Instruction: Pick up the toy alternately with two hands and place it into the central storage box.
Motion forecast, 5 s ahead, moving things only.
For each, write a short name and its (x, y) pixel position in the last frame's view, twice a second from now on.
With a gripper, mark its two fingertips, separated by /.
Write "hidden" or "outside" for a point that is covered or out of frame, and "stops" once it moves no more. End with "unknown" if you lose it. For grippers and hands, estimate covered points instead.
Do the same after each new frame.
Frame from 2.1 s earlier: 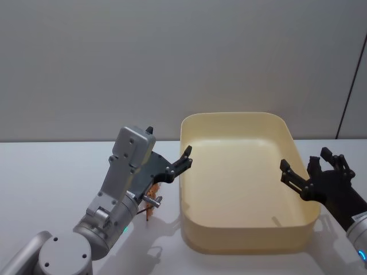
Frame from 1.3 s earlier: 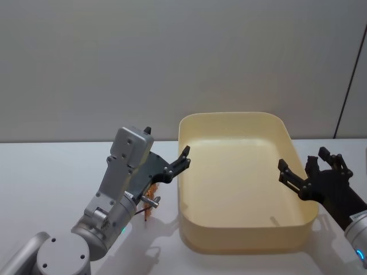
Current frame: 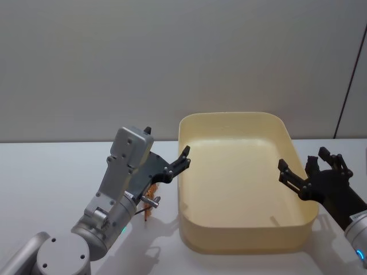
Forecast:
orange toy tiger: (151, 189) (151, 189) (151, 189) (151, 189) (151, 189) (150, 188) (146, 183) (154, 160) (165, 133) (179, 120) (204, 159)
robot's left gripper: (148, 136)/(184, 154) (147, 139)/(183, 157) (139, 151)/(174, 169) (134, 165)/(167, 181) (130, 175)/(162, 189) (131, 182)/(156, 192) (137, 186)/(148, 190) (134, 168)/(143, 172) (139, 128)/(150, 132) (176, 113)/(185, 119) (207, 114)/(219, 125)

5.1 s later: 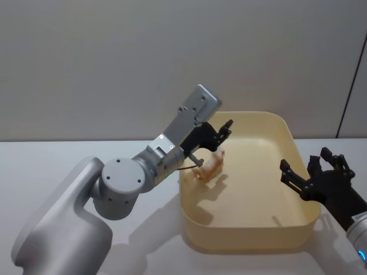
yellow toy cow: hidden hidden (345, 201) (345, 201) (345, 201) (345, 201) (347, 200) (342, 198) (340, 183) (326, 145) (296, 141)
robot's left gripper: (209, 113)/(225, 127) (212, 109)/(238, 134) (214, 110)/(240, 135) stops
robot's right gripper: (282, 159)/(321, 147) (282, 159)/(321, 147) (303, 162)/(343, 151) (343, 190)/outside (362, 207)/outside (340, 200)/outside (325, 197)/(358, 190) (328, 194)/(344, 190) (333, 184)/(346, 181) (319, 142)/(333, 138) (295, 116)/(309, 112)

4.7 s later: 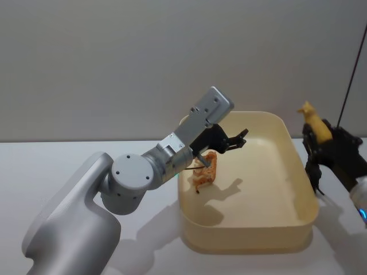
yellow toy cow: (316, 125) (282, 151) (248, 177) (228, 192) stops
black toy panther: (314, 174) (314, 174) (314, 174) (314, 174) (314, 174) (314, 174) (314, 174) (314, 174) (314, 174) (314, 172) (331, 151)
robot's right gripper: (308, 123)/(322, 120) (286, 119)/(302, 115) (272, 125)/(303, 116) (301, 120)/(339, 111) (328, 139)/outside (334, 162)/outside (317, 169)/(353, 162) (303, 171)/(337, 162) (300, 169)/(324, 162) (308, 166)/(318, 164) (327, 147)/(338, 145)

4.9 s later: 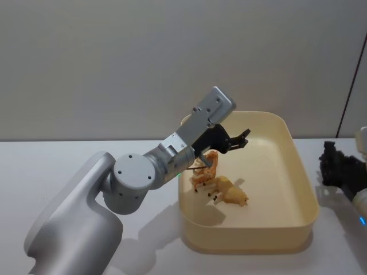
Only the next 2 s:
black toy panther: (331, 159) (331, 122) (288, 115) (263, 136) (238, 157)
robot's right gripper: (323, 153)/(335, 151) (323, 119)/(335, 117) (281, 112)/(292, 109) (250, 119)/(272, 112) (253, 116)/(287, 106)

